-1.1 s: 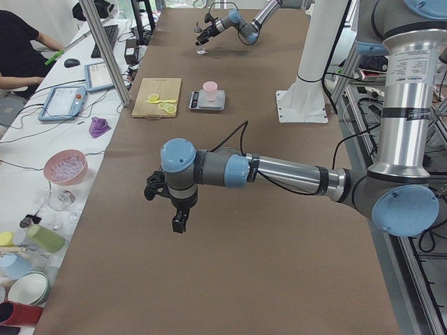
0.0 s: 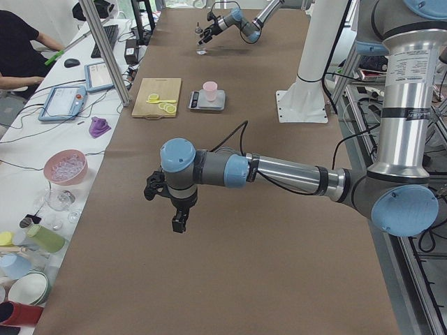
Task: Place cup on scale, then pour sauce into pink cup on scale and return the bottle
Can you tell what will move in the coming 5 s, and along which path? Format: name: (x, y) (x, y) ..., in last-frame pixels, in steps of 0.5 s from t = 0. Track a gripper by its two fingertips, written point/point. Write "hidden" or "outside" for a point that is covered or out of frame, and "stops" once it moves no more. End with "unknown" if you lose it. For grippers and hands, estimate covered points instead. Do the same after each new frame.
robot's left gripper: (183, 229)/(192, 206) (183, 229)/(192, 206) (184, 230)/(193, 207) (187, 232)/(195, 209) (188, 234)/(197, 211) (187, 233)/(196, 209) (187, 233)/(196, 209) (188, 233)/(196, 210) (188, 235)/(197, 211) (190, 238)/(198, 214) (196, 246)/(202, 221)
robot's right gripper: (199, 44)/(200, 38) (205, 40)/(206, 35) (213, 33)/(213, 28) (215, 23)/(215, 18) (210, 9)/(209, 6) (204, 3)/outside (207, 8)/(207, 4) (211, 11)/(211, 5) (217, 7)/(216, 1) (223, 6)/(222, 0) (224, 6)/(224, 1)

